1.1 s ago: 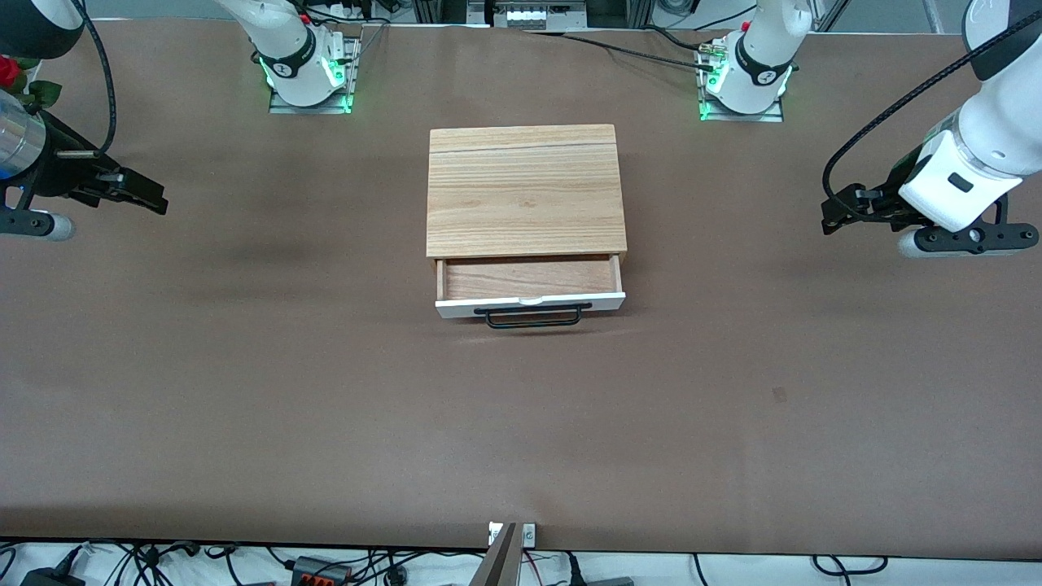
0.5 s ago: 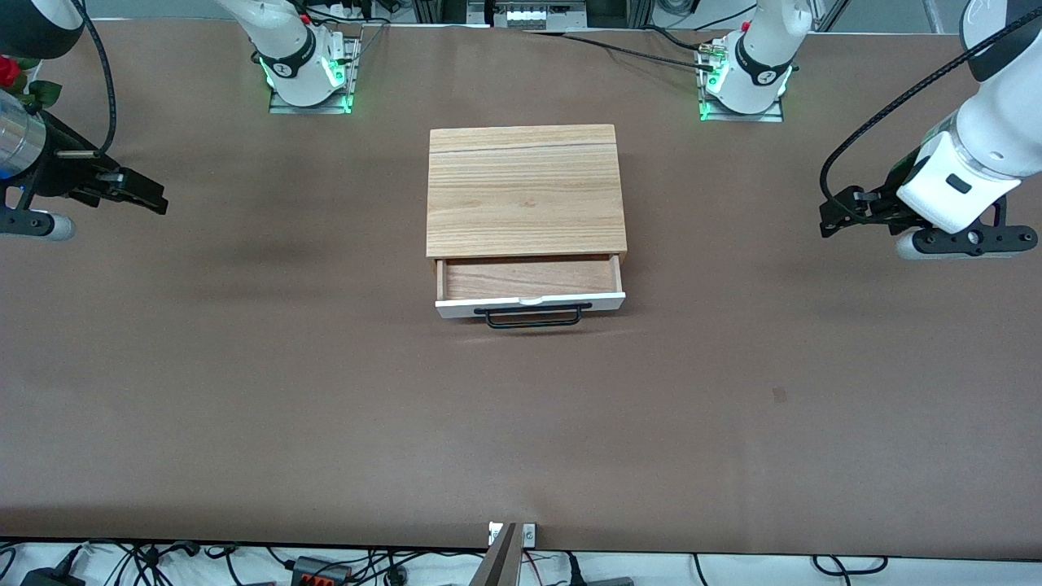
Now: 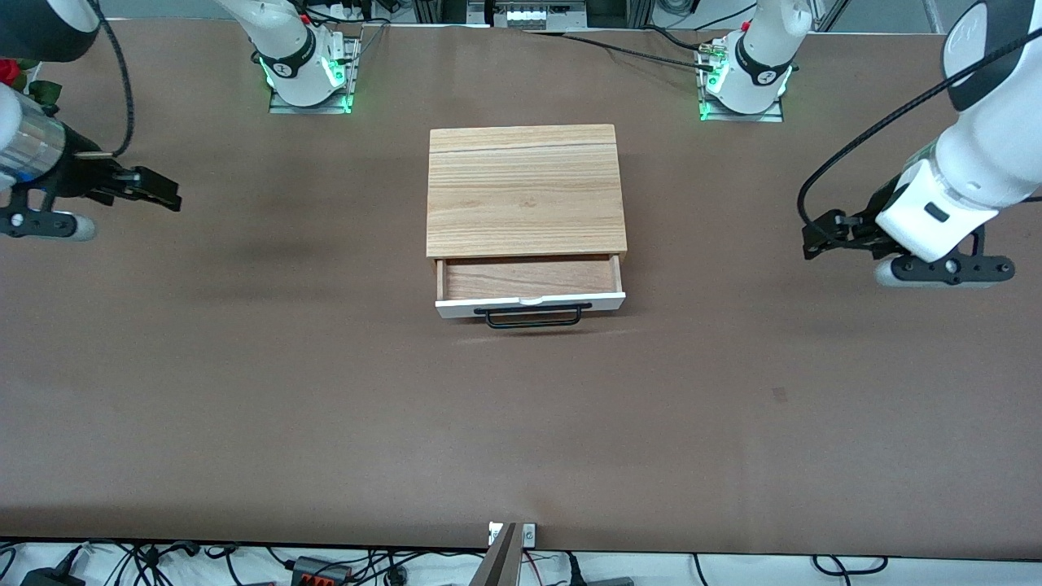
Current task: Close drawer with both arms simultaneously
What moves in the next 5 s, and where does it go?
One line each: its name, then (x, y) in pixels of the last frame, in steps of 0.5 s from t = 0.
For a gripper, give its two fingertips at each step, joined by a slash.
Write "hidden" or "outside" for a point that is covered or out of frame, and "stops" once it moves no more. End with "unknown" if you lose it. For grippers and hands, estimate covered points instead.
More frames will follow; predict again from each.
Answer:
white-fronted drawer with black handle: (529, 290) (529, 290) (529, 290) (529, 289) (529, 285) (529, 277) (529, 270) stops
robot's left gripper: (804, 255)/(867, 256) (691, 302)/(745, 310) (631, 329)/(680, 338) (608, 319)/(654, 328) (602, 301)/(647, 311) (600, 285)/(645, 296) (597, 275)/(641, 286) (597, 265)/(641, 276) (598, 265)/(642, 276) (612, 292)/(658, 302) (695, 331)/(746, 337)
robot's right gripper: (117, 201)/(178, 206) (228, 257)/(287, 250) (339, 314)/(387, 307) (428, 340)/(472, 333) (441, 343)/(484, 338) (439, 313)/(481, 308) (436, 289)/(478, 284) (435, 284)/(477, 278) (435, 283)/(476, 278) (429, 289)/(473, 283) (335, 284)/(389, 276)

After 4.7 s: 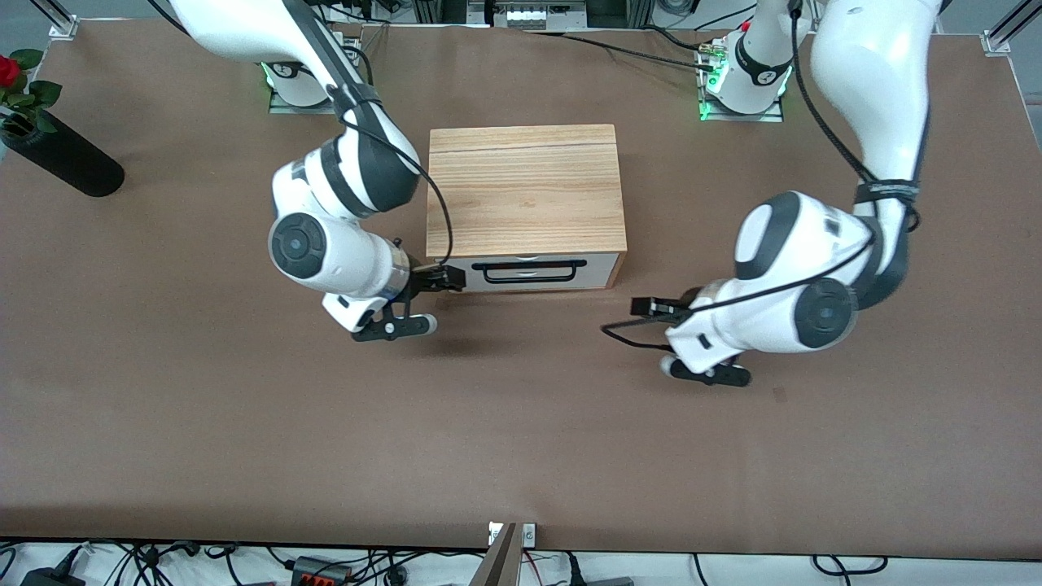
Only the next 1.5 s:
robot's left gripper: (636, 311)/(684, 319) (742, 320)/(798, 326) (854, 293)/(917, 291) (849, 273)/(913, 271)
robot's right gripper: (407, 293)/(454, 286) (277, 262)/(337, 257) (159, 219)/(226, 220) (140, 213)/(199, 214)

